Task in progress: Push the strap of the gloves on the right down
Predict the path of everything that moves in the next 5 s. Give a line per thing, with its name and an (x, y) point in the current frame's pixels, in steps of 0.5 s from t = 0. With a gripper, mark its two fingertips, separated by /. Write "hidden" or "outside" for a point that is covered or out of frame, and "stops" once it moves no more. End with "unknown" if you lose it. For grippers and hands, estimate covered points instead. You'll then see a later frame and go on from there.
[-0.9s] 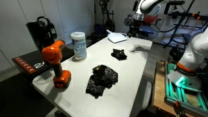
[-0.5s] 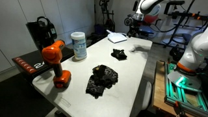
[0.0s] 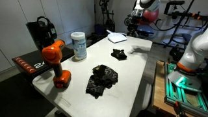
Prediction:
gripper: (132, 35)/(128, 35) (133, 34)/(129, 33) (133, 33)/(129, 31) (132, 32)/(127, 31) (132, 32)/(127, 31) (131, 33)/(127, 33) (126, 35)/(125, 36) (120, 39)/(121, 42) (120, 44)/(122, 45) (123, 46)/(123, 46) (124, 50)/(124, 50)

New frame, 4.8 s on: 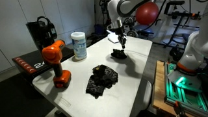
gripper: (124, 48)/(124, 48) (124, 51)/(124, 51) (123, 53)/(123, 53) (123, 55)/(123, 55) (124, 57)/(124, 57) (124, 57)/(124, 57) (124, 54)/(124, 54) (126, 47)/(126, 47) (126, 45)/(127, 46) (126, 37)/(129, 40) (128, 30)/(129, 33)

